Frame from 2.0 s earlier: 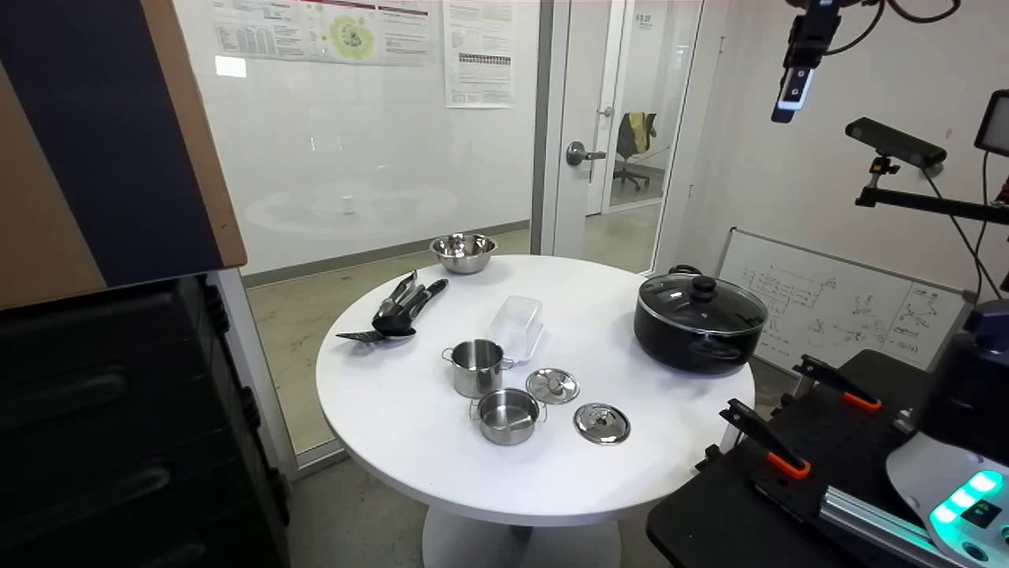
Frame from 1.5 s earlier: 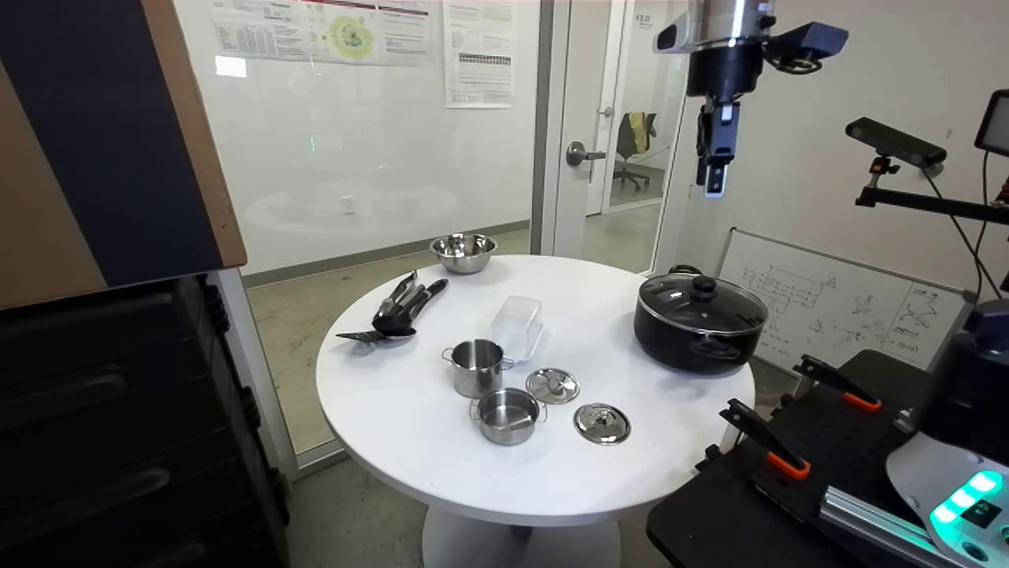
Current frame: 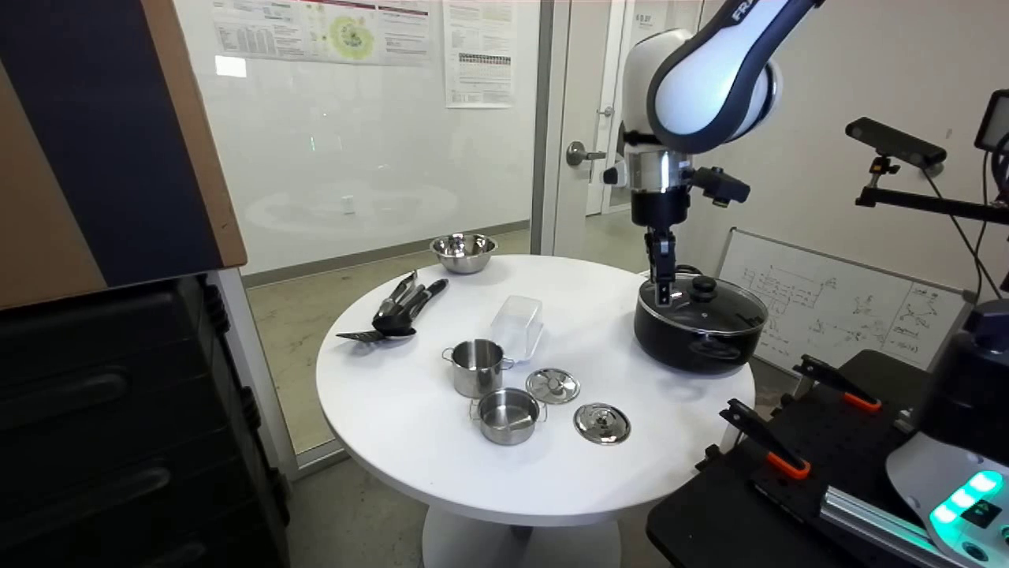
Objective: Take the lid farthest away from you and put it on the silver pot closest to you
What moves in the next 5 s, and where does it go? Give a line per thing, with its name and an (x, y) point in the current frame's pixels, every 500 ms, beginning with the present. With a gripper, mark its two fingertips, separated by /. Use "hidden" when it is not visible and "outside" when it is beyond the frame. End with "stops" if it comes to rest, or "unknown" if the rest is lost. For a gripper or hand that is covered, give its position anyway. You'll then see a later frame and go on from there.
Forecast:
gripper: (657, 282)/(663, 304) (625, 306)/(631, 329) (617, 306)/(621, 327) (596, 318)/(603, 343) (577, 341)/(584, 371) (569, 347)/(572, 376) (557, 357)/(559, 387) (556, 360)/(557, 388) (558, 371)/(558, 383) (558, 377)/(558, 378) (549, 372)/(549, 373)

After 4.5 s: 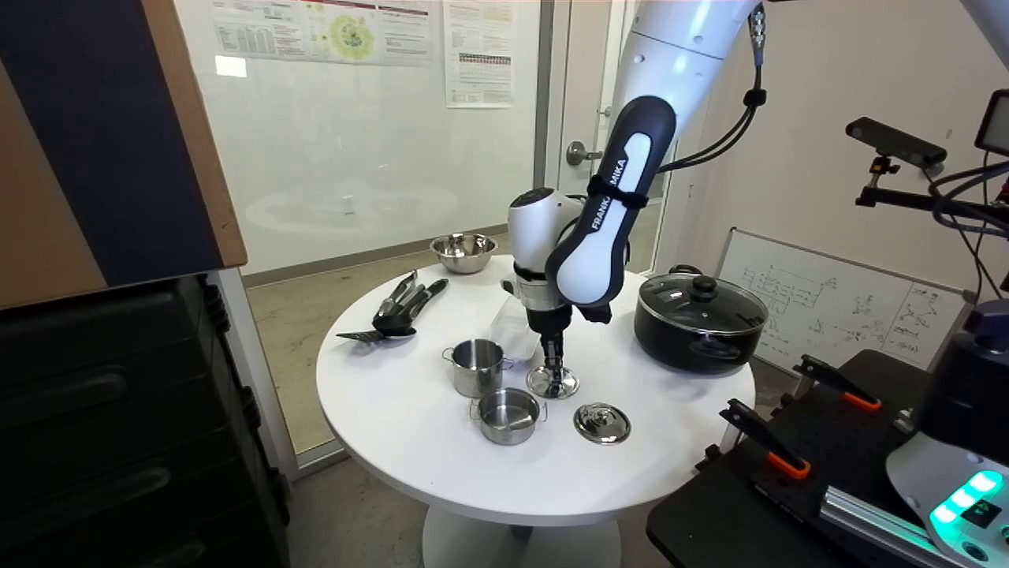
small silver lid: (552, 382) (543, 373) (545, 364) (541, 384) (530, 397) (520, 402) (511, 405) stops
gripper: (558, 378)/(558, 378) (548, 370)/(548, 371) (552, 359)/(552, 359) (548, 377)/(548, 377) (536, 391)/(536, 392) (522, 399)/(522, 399) (511, 401)/(511, 401) stops

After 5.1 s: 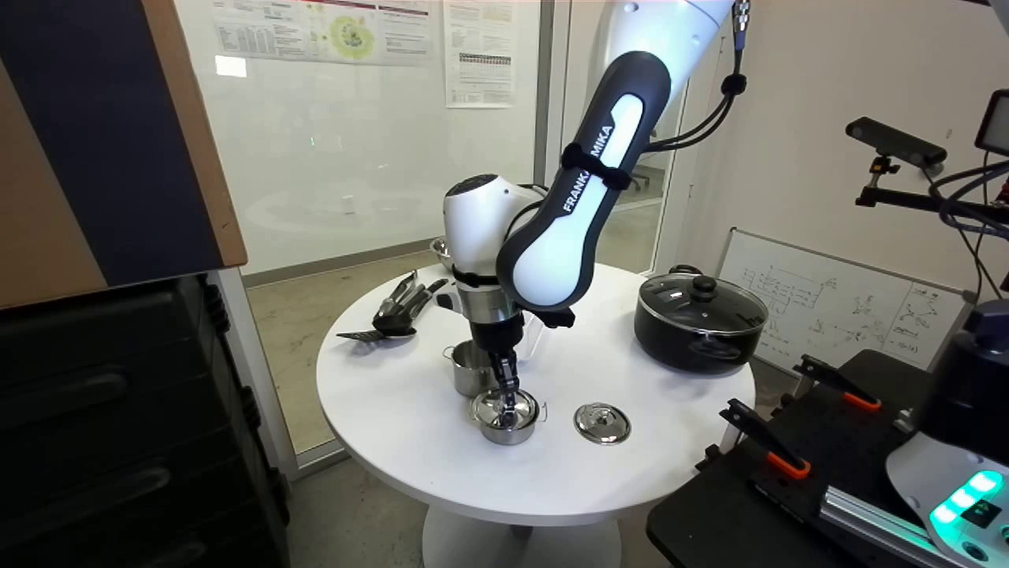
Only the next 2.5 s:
gripper: (509, 402)/(510, 403) (510, 402)/(510, 403) (512, 403)/(512, 404) (513, 401)/(516, 410) (521, 385)/(531, 412) (522, 348)/(537, 382)

